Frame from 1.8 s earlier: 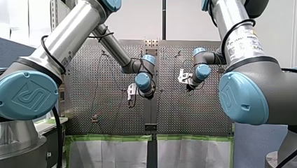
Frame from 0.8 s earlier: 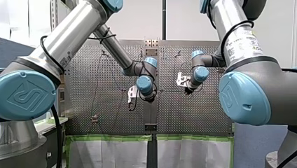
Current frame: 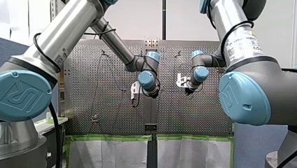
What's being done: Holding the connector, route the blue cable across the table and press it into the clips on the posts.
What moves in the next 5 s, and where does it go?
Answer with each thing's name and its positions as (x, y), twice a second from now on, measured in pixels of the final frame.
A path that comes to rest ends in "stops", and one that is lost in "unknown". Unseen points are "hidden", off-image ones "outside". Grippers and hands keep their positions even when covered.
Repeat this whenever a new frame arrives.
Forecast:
robot's left gripper: (155, 93) (165, 80) (166, 85) (168, 92) (173, 87) (172, 89) (173, 86) (172, 86) (172, 86) (171, 81) (171, 76)
robot's right gripper: (187, 92) (186, 78) (187, 82) (188, 84) (188, 84) (188, 83) (188, 82) (187, 78) (187, 78) (188, 75) (187, 66)

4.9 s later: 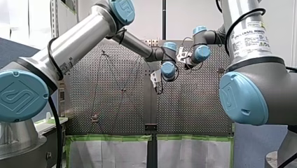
robot's left gripper: (171, 76) (175, 76) (175, 83) (176, 83) (178, 83) (179, 83) (180, 82) (176, 85) (175, 79) (176, 70) (168, 62)

